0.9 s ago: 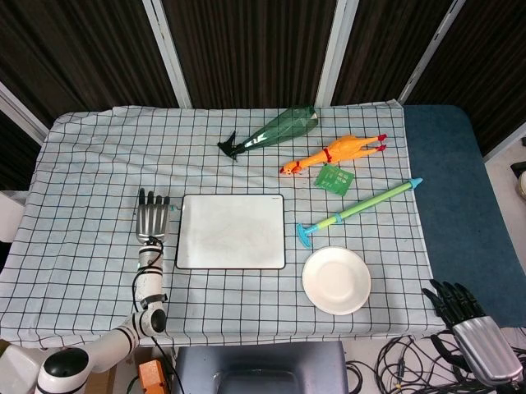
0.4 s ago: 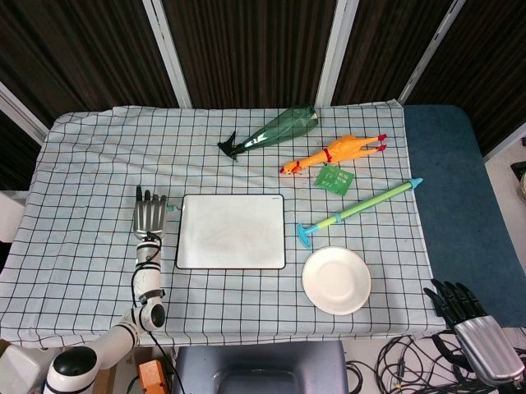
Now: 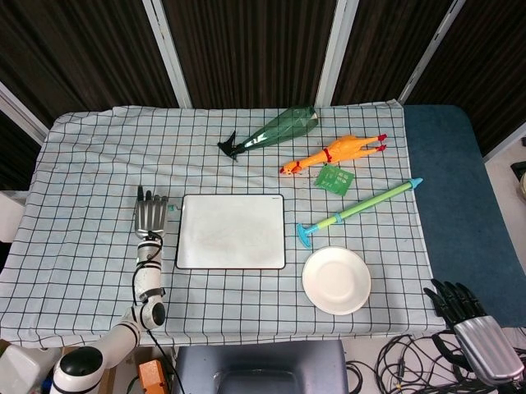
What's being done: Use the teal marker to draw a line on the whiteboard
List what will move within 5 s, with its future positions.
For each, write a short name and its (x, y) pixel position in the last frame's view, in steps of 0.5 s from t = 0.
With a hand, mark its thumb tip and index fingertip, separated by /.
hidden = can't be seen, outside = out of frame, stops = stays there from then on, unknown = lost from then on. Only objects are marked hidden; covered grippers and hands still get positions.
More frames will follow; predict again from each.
teal marker: (159, 208) (159, 212) (161, 211) (199, 225) (236, 240) (243, 240) (237, 240) (233, 241) (224, 240) (213, 237) (208, 233)
left hand: (162, 213)/(164, 200) (163, 216)/(165, 204) (164, 214)/(168, 201) (206, 228)/(207, 218) (244, 243)/(245, 234) (250, 243)/(252, 234) (245, 241)/(245, 232) (241, 244)/(242, 235) (232, 242)/(232, 233) (222, 239)/(221, 230) (217, 236)/(217, 227)

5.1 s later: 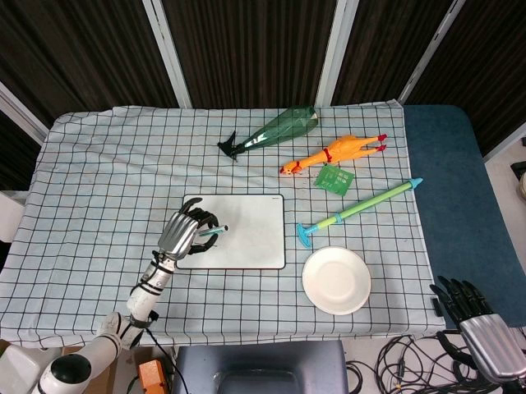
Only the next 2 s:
teal marker: (207, 232) (154, 230) (142, 228) stops
left hand: (216, 235)/(216, 226) (161, 232)/(161, 223) (148, 238)/(153, 222) (138, 265)/(141, 235) (120, 306)/(118, 263)

